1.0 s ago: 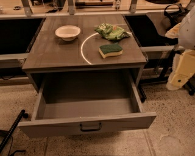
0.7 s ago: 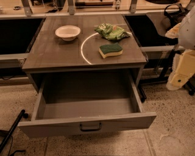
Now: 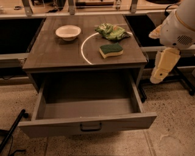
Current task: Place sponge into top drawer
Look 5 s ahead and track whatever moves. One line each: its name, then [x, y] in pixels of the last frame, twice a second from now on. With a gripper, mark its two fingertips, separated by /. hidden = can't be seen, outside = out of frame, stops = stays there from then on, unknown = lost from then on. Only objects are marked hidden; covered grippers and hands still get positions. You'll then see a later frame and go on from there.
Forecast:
robot gripper with yellow fingers: [154, 81]/[150, 36] [140, 75]/[138, 36] [129, 69]/[129, 35] [125, 66]/[123, 34] [119, 63]/[113, 28] [114, 62]/[110, 34] [112, 63]/[106, 37] [112, 63]/[107, 41] [109, 60]/[107, 48] [110, 58]/[108, 47] [110, 58]/[107, 48]

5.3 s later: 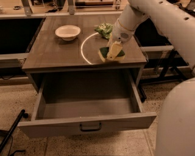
green and yellow sponge: [112, 55] [112, 58] [109, 64] [106, 72] [105, 79] [103, 86] [101, 90] [100, 93] [99, 95] [101, 97] [103, 100]
robot gripper with yellow fingers: [110, 59]/[107, 48] [109, 63]/[107, 53] [105, 70]/[105, 59] [101, 78]/[102, 67] [98, 85]/[99, 75] [96, 91]/[97, 82] [94, 95]/[96, 87] [94, 97]/[95, 89] [93, 100]/[94, 91] [94, 101]/[96, 91] [95, 101]/[97, 91]

